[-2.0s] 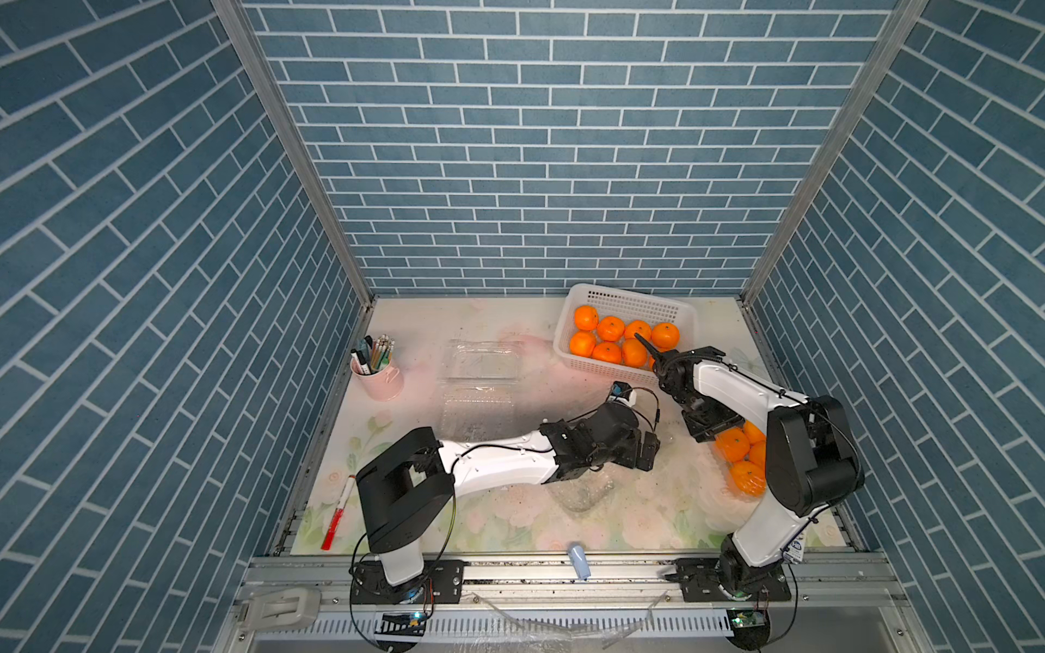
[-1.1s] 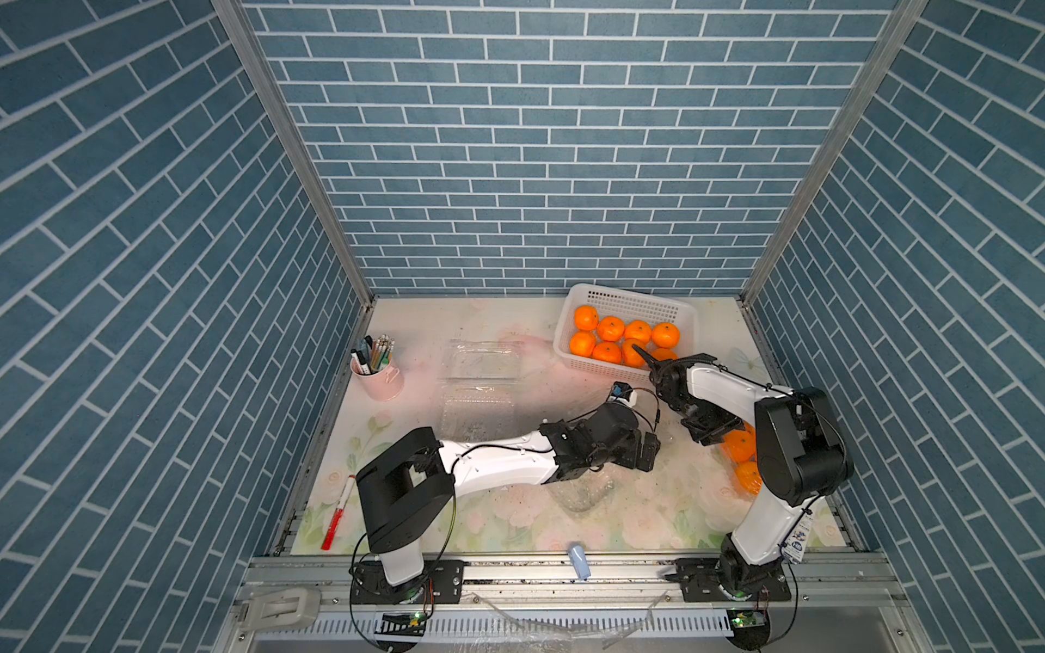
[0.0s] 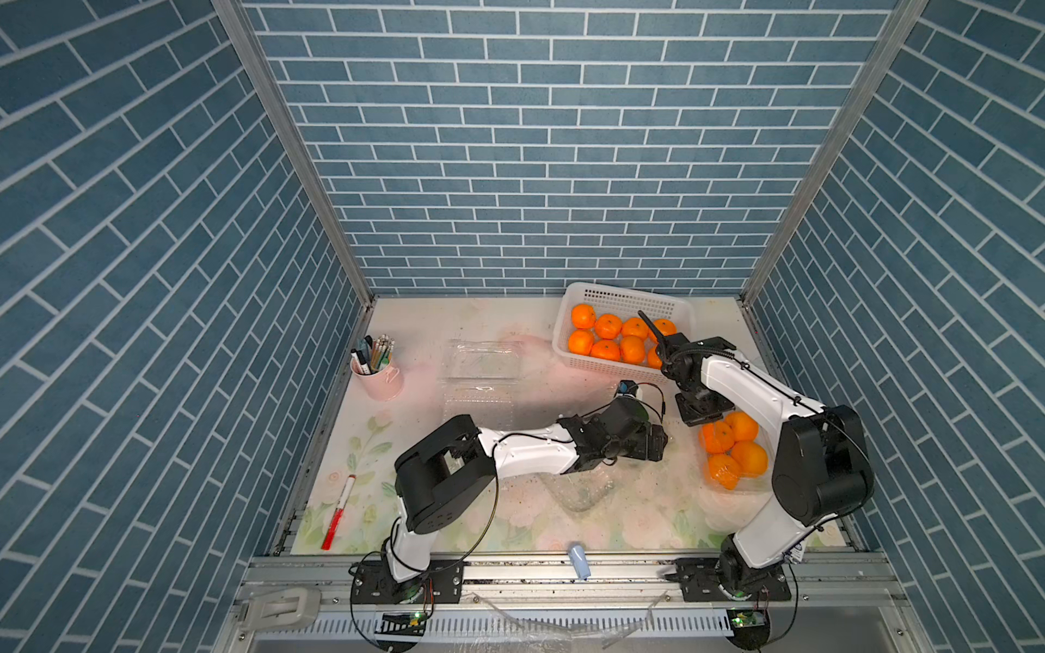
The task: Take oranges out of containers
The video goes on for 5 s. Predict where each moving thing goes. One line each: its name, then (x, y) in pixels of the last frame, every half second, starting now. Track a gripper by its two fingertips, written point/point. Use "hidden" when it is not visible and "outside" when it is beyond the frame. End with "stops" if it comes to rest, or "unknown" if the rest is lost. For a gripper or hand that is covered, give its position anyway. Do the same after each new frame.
orange: (749, 459) (745, 461) (741, 462) (738, 462) (736, 462) stops
orange: (717, 436) (711, 438) (707, 439) (705, 439) (704, 439) (701, 442) stops
orange: (722, 470) (717, 472) (712, 472) (710, 472) (707, 472) (706, 473) (704, 472) stops
robot's left gripper: (630, 433)/(666, 438) (660, 430)/(688, 428) (668, 429)/(694, 424) (680, 429)/(700, 423) (684, 427)/(691, 425) (683, 427)/(684, 427) (681, 425)/(682, 425) (675, 424)/(682, 423) (667, 419)/(689, 417) (649, 402)/(689, 407) (624, 393)/(665, 408)
robot's right gripper: (712, 419)/(713, 419) (706, 419)/(707, 419) (703, 420)/(703, 420) (701, 420)/(701, 420) (700, 419)/(700, 419) (712, 415)/(712, 414) (741, 402)/(745, 401) (772, 404)/(804, 399) (727, 407)/(760, 414) (707, 420)/(732, 427) (713, 421)/(738, 428)

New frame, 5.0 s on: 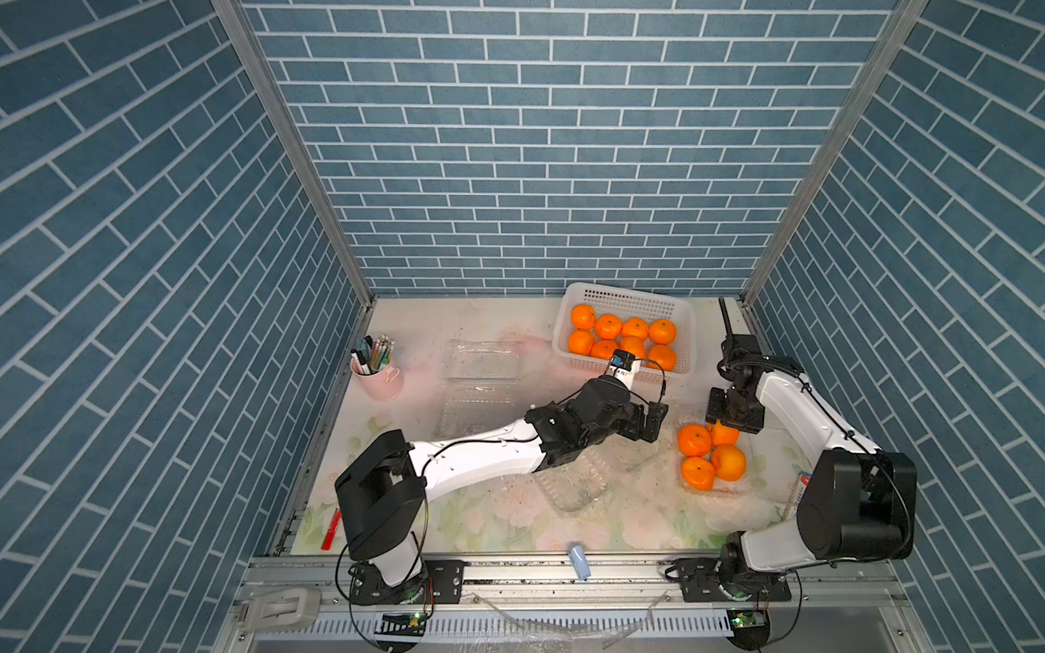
orange: (722, 429) (722, 431) (722, 431) (722, 421) (714, 369) (677, 342) (645, 325) (638, 339) stops
robot's left gripper: (624, 393)/(666, 408) (588, 395)/(629, 417) (574, 396)/(615, 416) (568, 394)/(610, 415) (542, 391)/(584, 404) (518, 390)/(561, 396) (507, 390)/(550, 395) stops
robot's right gripper: (713, 421)/(738, 428) (713, 426)/(739, 433) (710, 426)/(735, 433) (717, 423)/(738, 429) (710, 359)/(730, 365) (659, 335)/(674, 332) (646, 331)/(656, 321) (642, 351)/(649, 339) (643, 364)/(650, 353) (644, 359)/(652, 348) (642, 359)/(656, 346)

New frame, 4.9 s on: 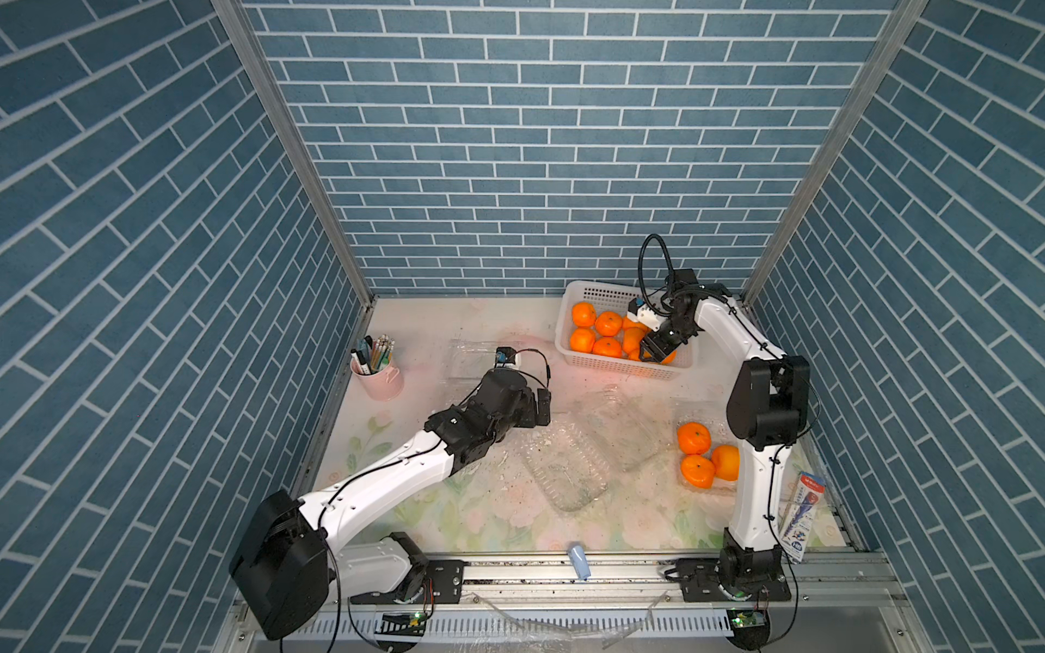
orange: (728, 462) (728, 462) (728, 462) (728, 462) (727, 462) (725, 459) (725, 454) hidden (666, 331) (644, 325) (626, 326)
robot's left gripper: (508, 394)/(549, 395) (507, 393)/(548, 395) (496, 399)/(538, 403) (493, 405)/(535, 409) (493, 410)/(533, 413) (496, 413)/(536, 416) (499, 414)/(539, 416) (503, 412)/(542, 414) (505, 403)/(545, 404) stops
robot's right gripper: (641, 359)/(655, 346) (658, 340)/(679, 331) (708, 391)/(736, 397) (715, 451)/(741, 463) (721, 458)/(747, 473) (714, 454)/(739, 467) (719, 453)/(736, 460) (727, 421)/(743, 427) (699, 350)/(710, 352) (649, 325)/(655, 325) (628, 322)/(631, 321)

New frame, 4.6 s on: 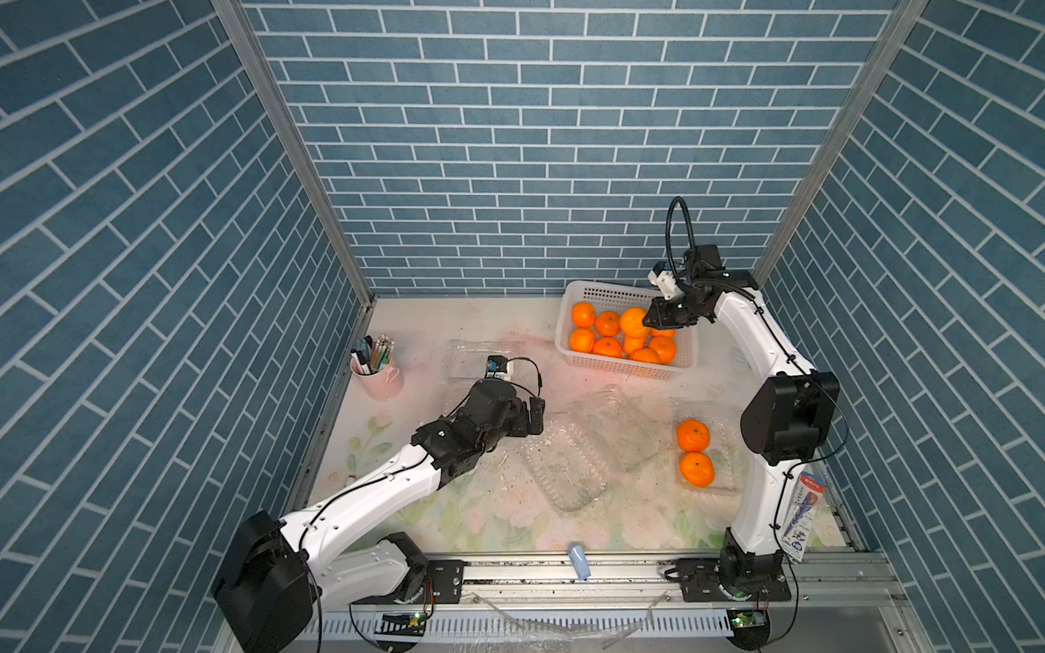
orange: (635, 323) (624, 326) (613, 330) stops
robot's right gripper: (642, 323)/(647, 323) (626, 320)/(629, 319) (623, 322)/(625, 321) (610, 340)/(616, 332) (600, 326)/(615, 313) (610, 313)/(618, 310) (605, 324)/(612, 322) (604, 330)/(611, 329) (606, 334)/(616, 333) (652, 339)/(682, 341) (677, 410)/(712, 418)

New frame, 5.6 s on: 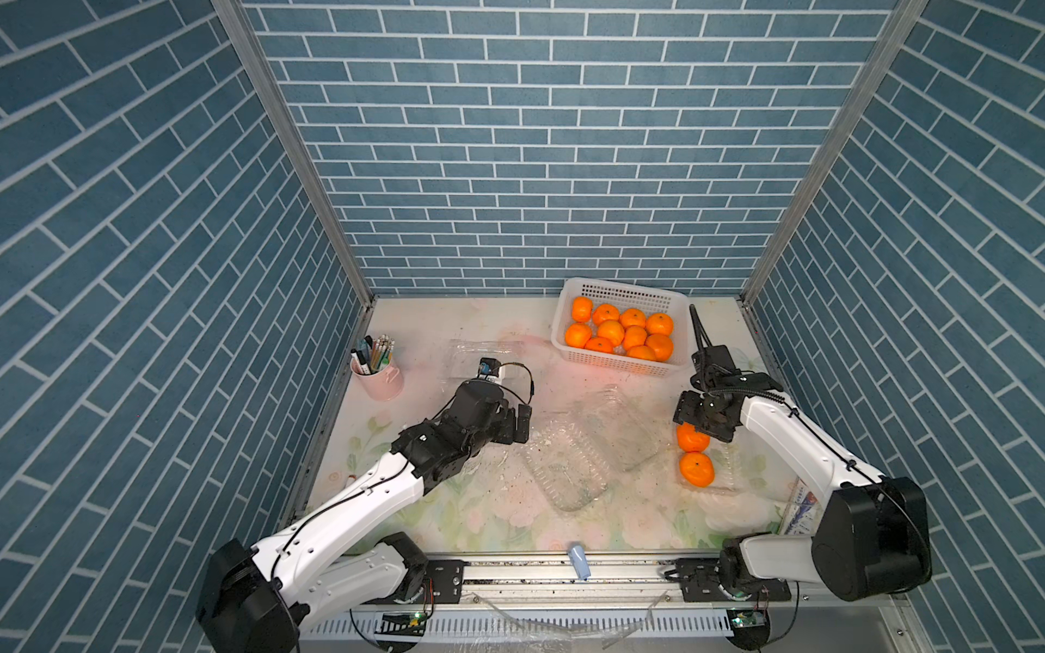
orange: (692, 436) (692, 435) (693, 435) (698, 437) (702, 413) (707, 389) (665, 336) (631, 331) (623, 341) stops
robot's right gripper: (680, 417)/(710, 430) (678, 424)/(707, 435) (679, 423)/(709, 435) (681, 432)/(715, 440) (683, 439)/(712, 445) (688, 384)/(718, 390) (639, 313)/(662, 318) (611, 326)/(631, 333) (606, 339)/(625, 346) (607, 342)/(629, 351) (611, 339)/(639, 349)

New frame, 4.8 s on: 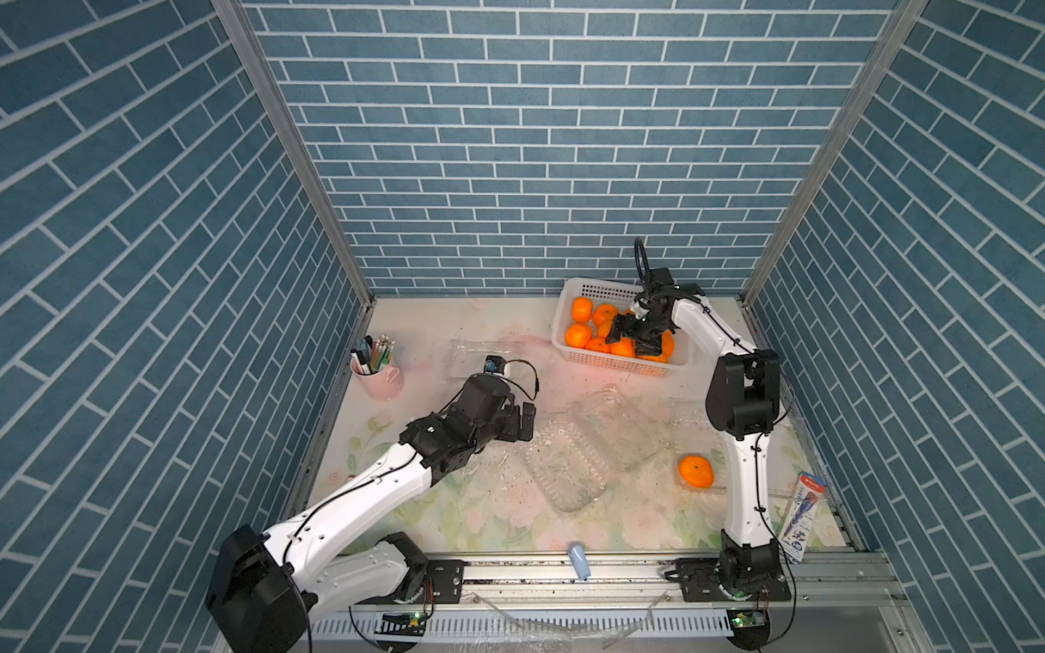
robot's right gripper: (607, 342)/(634, 352) (617, 332)/(638, 338) (611, 319)/(623, 322) (609, 341)/(618, 343) (607, 348)/(615, 351) (621, 331)/(639, 335) (659, 369)/(693, 377) (680, 433)/(715, 445) (687, 466)/(717, 478) (684, 465)/(716, 477) (682, 456)/(718, 469)

